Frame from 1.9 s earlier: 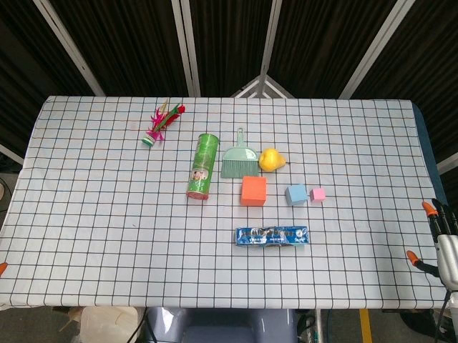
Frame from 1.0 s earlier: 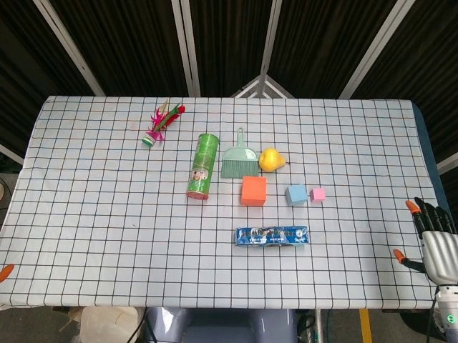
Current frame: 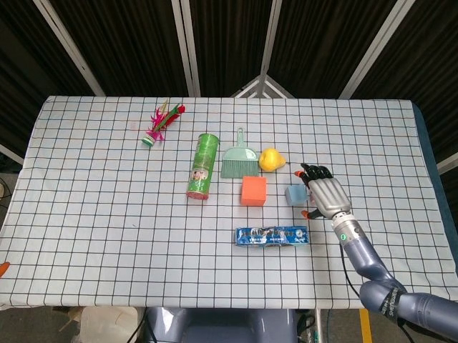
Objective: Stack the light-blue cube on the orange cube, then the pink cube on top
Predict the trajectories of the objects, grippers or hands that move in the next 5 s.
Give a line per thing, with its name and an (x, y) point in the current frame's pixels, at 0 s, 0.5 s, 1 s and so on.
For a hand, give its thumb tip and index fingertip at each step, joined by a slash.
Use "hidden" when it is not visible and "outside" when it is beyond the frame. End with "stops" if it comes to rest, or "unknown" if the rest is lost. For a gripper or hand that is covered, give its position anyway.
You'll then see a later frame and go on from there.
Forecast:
light-blue cube: (296, 194) (296, 194) (296, 194) (296, 195) (296, 196) (292, 191) (274, 184) (262, 179) (262, 179) (257, 182) (255, 184)
right hand: (303, 212)/(296, 173) (299, 211)/(293, 179) (299, 210)/(292, 181) (297, 208)/(292, 183) (295, 206)/(292, 185) (290, 202)/(286, 179) (273, 196)/(270, 173) (261, 190)/(259, 167) (260, 190)/(259, 167) (255, 193)/(254, 170) (252, 194)/(251, 171)

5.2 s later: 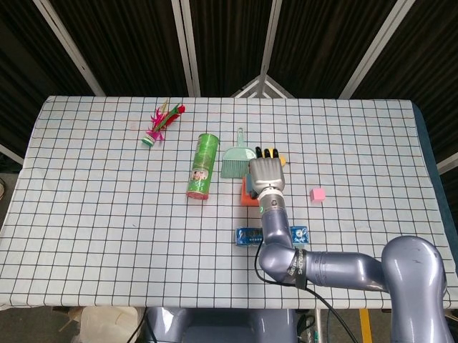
robot's right hand: (256, 155) (258, 154) (255, 156) (255, 156) (256, 156) (257, 156) (257, 157) (256, 161) (256, 165) (255, 171) (257, 175)

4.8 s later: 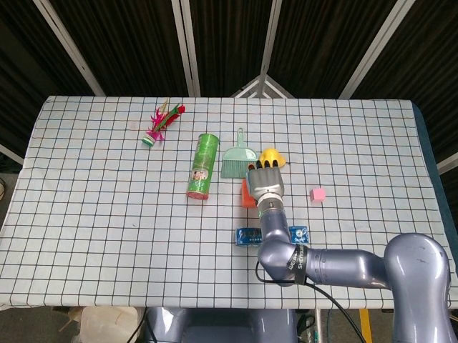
right hand: (256, 202)/(250, 166) (260, 202)/(253, 166) (281, 199)/(275, 159) (314, 200)/(307, 162) (330, 210)/(320, 169) (324, 217)/(313, 176) (318, 212)/(310, 178) (320, 208)/(315, 180) (319, 205)/(316, 183) (319, 204)/(317, 185) (321, 203)/(318, 186)

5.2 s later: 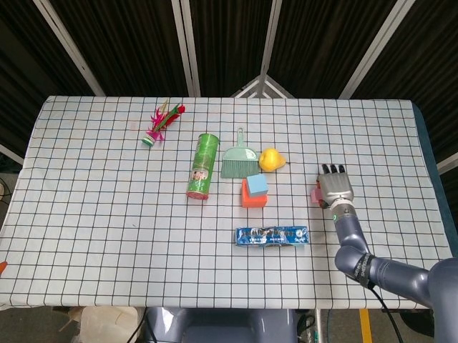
pink cube: (318, 196) (318, 193) (321, 178) hidden hidden hidden hidden hidden hidden hidden hidden
right hand: (321, 203)/(318, 186) (321, 201)/(318, 184) (324, 186)/(321, 169) (297, 187)/(294, 169) (270, 189)/(267, 171) (258, 185)/(255, 169) stops

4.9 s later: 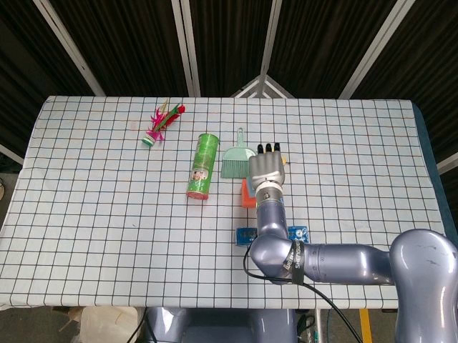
right hand: (255, 186)/(253, 171) (256, 186)/(253, 171) (255, 186)/(253, 171) (255, 186)/(253, 170) (255, 186)/(253, 170) (255, 186)/(253, 168) (257, 189)/(252, 148) (287, 188)/(285, 149) (333, 203)/(333, 157) (378, 228)/(386, 179) (410, 260)/(423, 209)

